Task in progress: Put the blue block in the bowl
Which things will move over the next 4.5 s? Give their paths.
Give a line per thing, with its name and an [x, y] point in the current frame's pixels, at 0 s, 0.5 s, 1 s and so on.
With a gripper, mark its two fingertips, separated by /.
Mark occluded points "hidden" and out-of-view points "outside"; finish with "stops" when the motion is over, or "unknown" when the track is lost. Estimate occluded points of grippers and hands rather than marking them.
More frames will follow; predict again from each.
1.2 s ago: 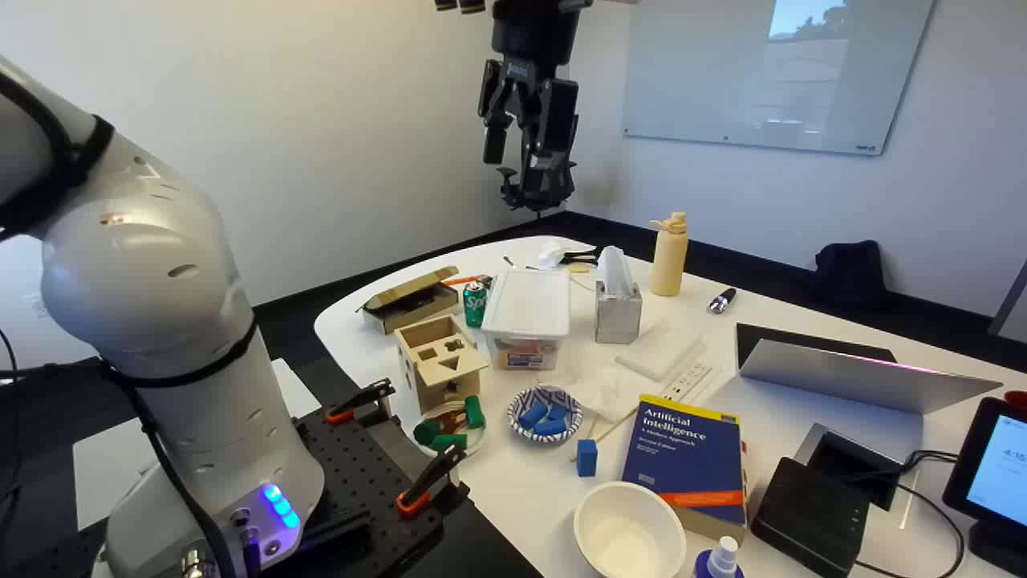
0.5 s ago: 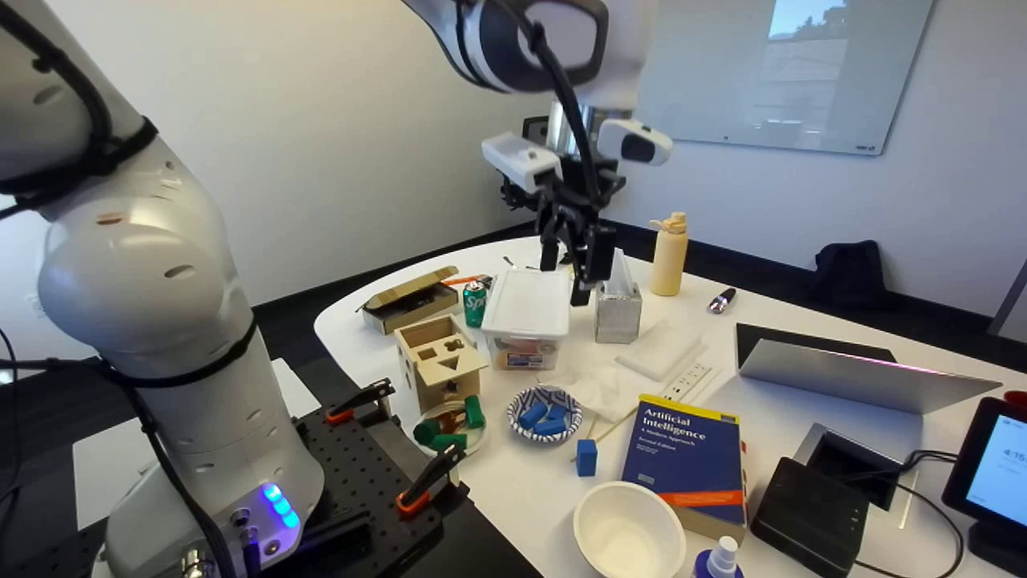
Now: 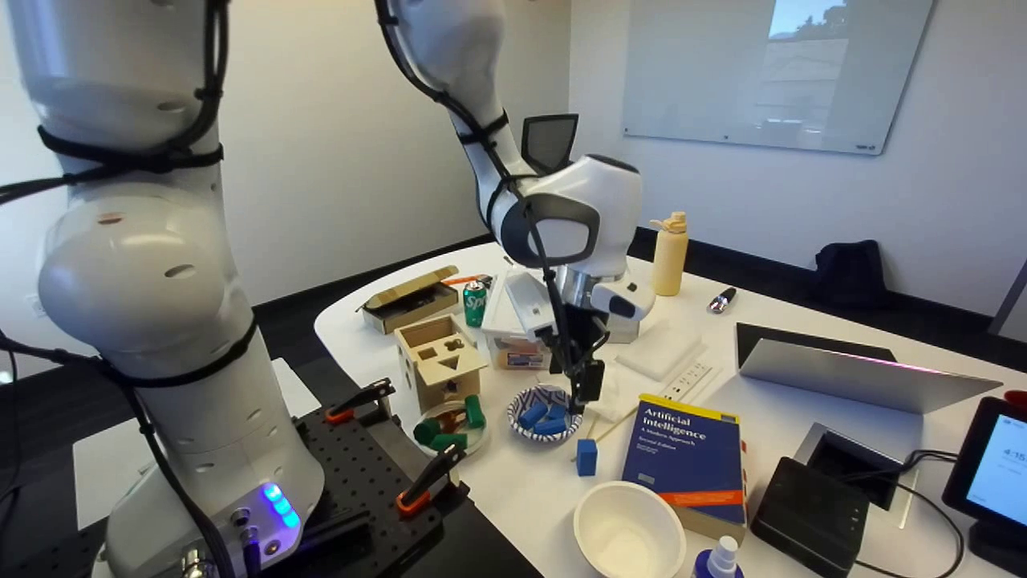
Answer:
blue rectangular block: [586, 458] [586, 458] [586, 458] [586, 457] [587, 449] [612, 439] [638, 470] [634, 514] [631, 533] [631, 538]
gripper: [577, 411]/[557, 374] [582, 442]/[565, 404] [598, 463]/[581, 424] [592, 466]/[582, 443] [586, 461]/[580, 446] [614, 437]/[609, 421] [643, 480]/[639, 462] [635, 525]/[632, 505] [634, 548]/[631, 525] [640, 561]/[632, 508]

